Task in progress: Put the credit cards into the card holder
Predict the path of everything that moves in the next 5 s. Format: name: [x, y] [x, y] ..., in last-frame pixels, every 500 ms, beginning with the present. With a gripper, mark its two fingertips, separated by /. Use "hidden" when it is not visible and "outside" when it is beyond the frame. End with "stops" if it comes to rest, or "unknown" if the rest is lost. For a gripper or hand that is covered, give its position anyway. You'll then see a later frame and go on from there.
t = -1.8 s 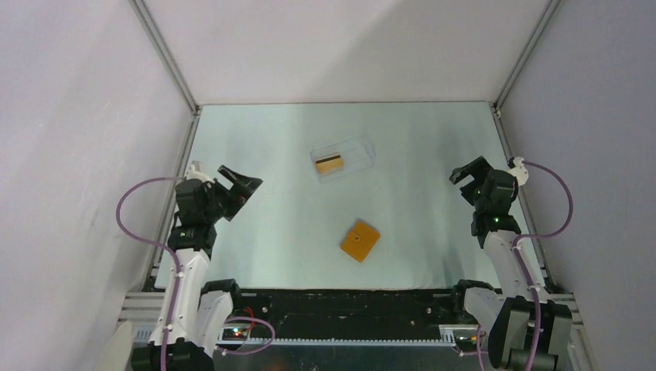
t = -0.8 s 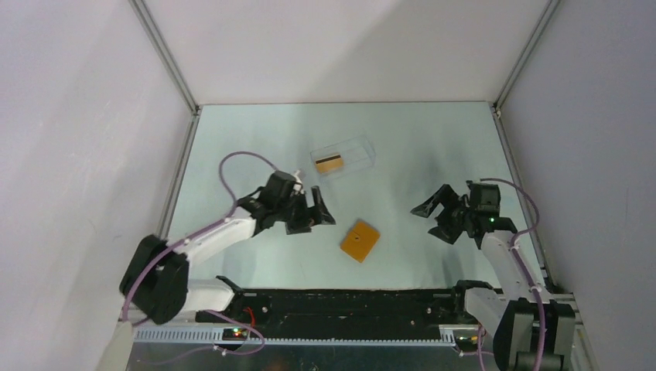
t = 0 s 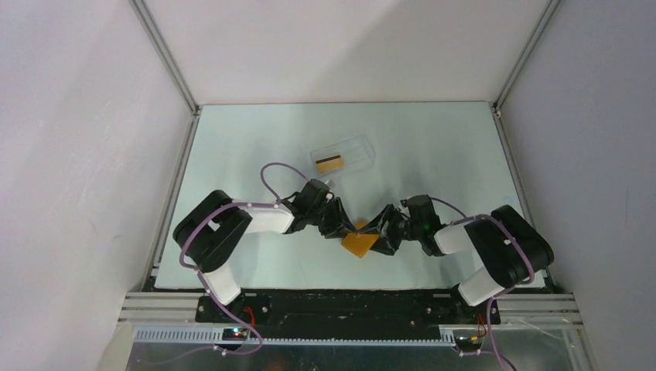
orange card holder: [360, 239] [364, 226] [367, 223] [370, 232] [373, 235] [374, 235] [373, 235] [376, 236] stops
robot's left gripper: [350, 235]/[356, 232] [352, 226]/[352, 226] [332, 219]/[349, 214] [340, 225]/[363, 228] [348, 231]/[371, 236] [355, 233]/[367, 233] [308, 243]/[323, 240] [327, 224]/[346, 222] [357, 231]/[377, 232] [355, 235]/[364, 236] [353, 241]/[363, 242]
robot's right gripper: [358, 231]/[366, 245] [365, 220]/[368, 223] [373, 215]/[373, 215] [375, 232]/[375, 232] [375, 233]/[375, 233] [376, 233]/[376, 233] [376, 232]/[376, 232] [381, 232]/[381, 232] stops

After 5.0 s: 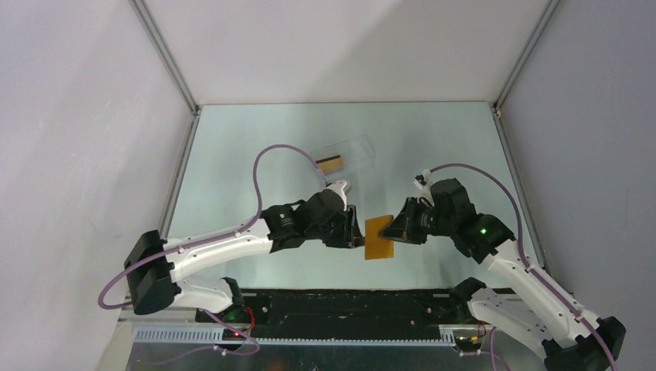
orange card holder: [379, 238] [378, 236] [374, 232] [376, 232] [375, 233] [337, 220] [344, 245] [354, 263] [355, 262] [350, 254] [365, 226]
robot's left gripper: [354, 241]/[364, 242] [359, 239]/[359, 239] [349, 230]/[350, 230] [350, 231]/[360, 230] [355, 230]/[355, 230] [333, 217]/[333, 217] [331, 230]/[331, 230] [339, 243]/[339, 243] [343, 241]/[343, 241] [332, 216]/[348, 233] [326, 224]/[344, 234]
robot's right gripper: [382, 235]/[382, 235] [381, 234]/[381, 234] [378, 229]/[378, 229] [379, 230]/[379, 230] [378, 230]/[379, 231] [377, 222]/[396, 229] [375, 229]/[390, 223] [367, 259]/[369, 230] [352, 264]/[351, 238] [350, 235]/[350, 235] [372, 208]/[372, 208]

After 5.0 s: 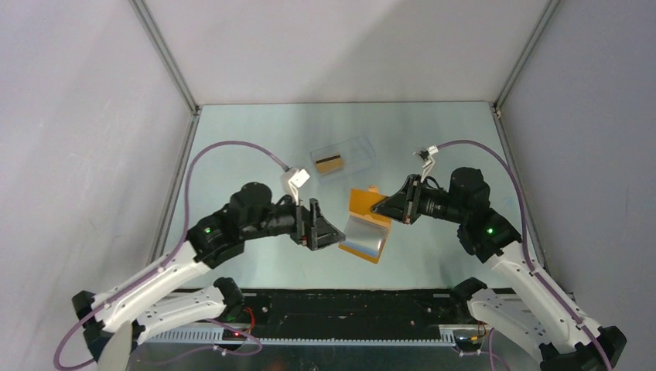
robot's left gripper: [327, 224]/[344, 234] [345, 222]/[361, 230] [361, 224]/[361, 224] [349, 213]/[349, 213] [351, 221]/[351, 221] [348, 225]/[352, 227] [336, 223]/[342, 225] [341, 220]/[346, 222] [344, 218]/[348, 220] [346, 216]/[351, 218] [353, 213]/[356, 216]
robot's right gripper: [372, 208]/[372, 208] [370, 214]/[370, 214] [372, 210]/[376, 208] [386, 223]/[396, 216] [373, 224]/[376, 216] [361, 213]/[361, 213] [369, 205]/[369, 205] [369, 208]/[369, 208] [367, 212]/[367, 212] stops

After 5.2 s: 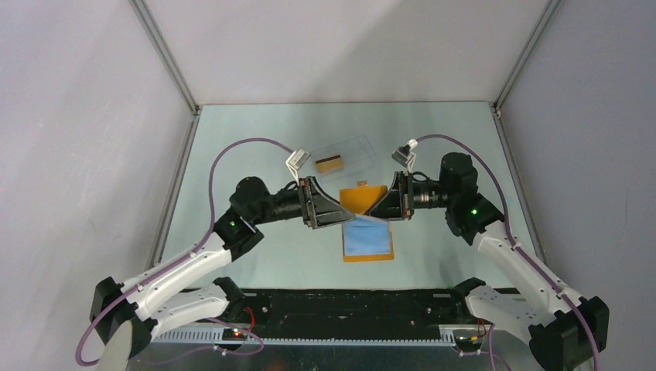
orange card holder: [366, 223] [366, 226] [367, 225] [367, 226] [367, 228] [366, 230] [366, 230] [366, 231] [366, 233] stops
robot's left gripper: [353, 211]/[356, 215] [355, 216]/[356, 219] [337, 231]/[342, 235] [338, 231]/[345, 233] [338, 230]/[344, 233] [329, 227]/[339, 229] [334, 230]/[342, 233] [336, 231]/[343, 234] [336, 229]/[344, 232] [338, 230]/[346, 233] [348, 225]/[354, 229]
robot's right gripper: [364, 217]/[364, 217] [364, 219]/[364, 219] [365, 218]/[365, 218] [366, 219]/[366, 219] [365, 222]/[365, 222] [365, 222]/[365, 222] [364, 222]/[364, 222] [364, 223]/[364, 223] [364, 226]/[364, 226] stops

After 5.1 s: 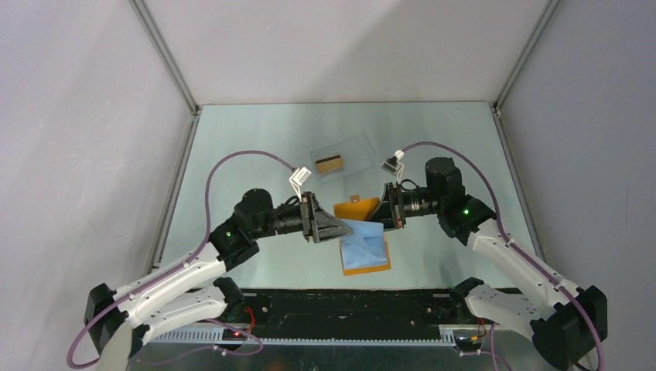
orange card holder: [363, 237] [361, 235] [361, 236] [349, 228] [349, 228] [351, 230] [355, 223] [355, 214] [353, 219] [357, 222] [357, 231]
robot's left gripper: [348, 227]/[352, 230] [350, 229]/[352, 234] [357, 231]/[357, 231] [345, 222]/[345, 222] [346, 223]/[346, 223] [344, 222]/[347, 224] [349, 225]/[353, 226] [353, 225]/[353, 225] [348, 234]/[348, 234] [356, 236]/[356, 236] [359, 244]/[359, 244]
robot's right gripper: [360, 229]/[360, 229] [358, 227]/[358, 227] [358, 229]/[358, 229] [383, 205]/[388, 202] [365, 220]/[367, 215] [356, 219]/[356, 219] [361, 213]/[361, 213] [365, 202]/[370, 202] [377, 217]/[386, 217] [352, 227]/[366, 221] [349, 226]/[365, 218]

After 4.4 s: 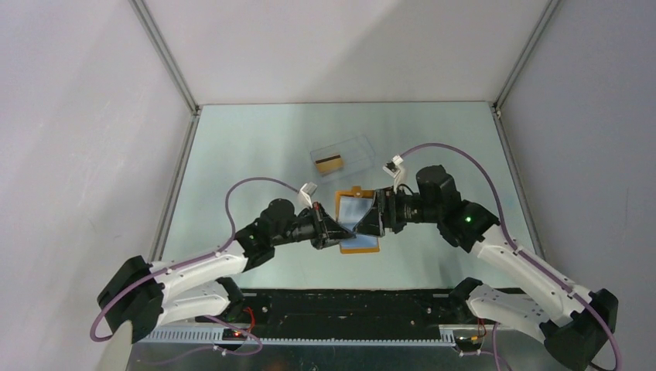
orange card holder: [357, 221] [357, 230] [357, 239] [359, 237] [365, 234] [368, 233] [374, 229] [383, 229] [397, 234] stops
robot's left gripper: [355, 236]/[355, 236] [359, 243]/[359, 243] [357, 243]/[357, 243] [356, 241]/[356, 241] [360, 247]/[360, 247] [361, 249]/[361, 249] [327, 223]/[341, 219] [294, 196]/[313, 187] [298, 200]/[319, 192] [299, 202]/[321, 195] [302, 204]/[326, 194]
robot's right gripper: [354, 229]/[367, 223] [349, 226]/[365, 219] [349, 227]/[360, 220] [373, 212]/[381, 209] [378, 217]/[385, 217] [371, 221]/[372, 221] [380, 218]/[380, 218] [392, 220]/[392, 220] [406, 231]/[406, 231] [413, 220]/[420, 244] [430, 213]/[445, 237]

